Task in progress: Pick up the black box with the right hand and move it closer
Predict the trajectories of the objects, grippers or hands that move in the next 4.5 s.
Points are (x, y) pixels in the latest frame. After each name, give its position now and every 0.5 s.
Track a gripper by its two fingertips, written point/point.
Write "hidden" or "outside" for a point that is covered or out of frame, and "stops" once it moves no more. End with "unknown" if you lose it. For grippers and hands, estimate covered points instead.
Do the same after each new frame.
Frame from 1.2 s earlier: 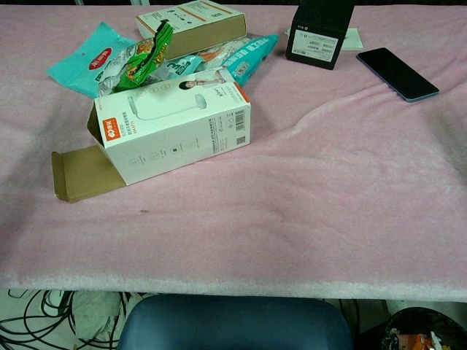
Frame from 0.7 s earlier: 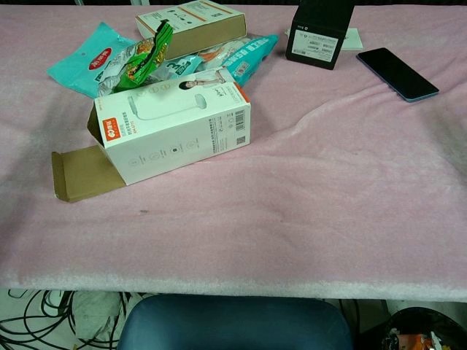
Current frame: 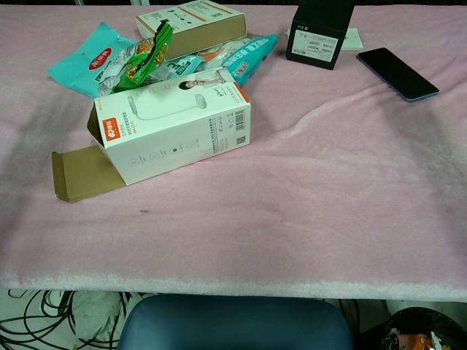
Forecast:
black box with white label: (321, 31) (321, 31) (321, 31) (320, 31) (319, 30) (318, 32) (314, 17) (322, 2) (385, 9) (436, 31)
right gripper: outside (378, 19)/(387, 0) (352, 27)/(359, 0) (325, 36)/(333, 3) (316, 41)/(325, 6) (319, 47)/(326, 13) outside outside (384, 2)/(398, 0) outside

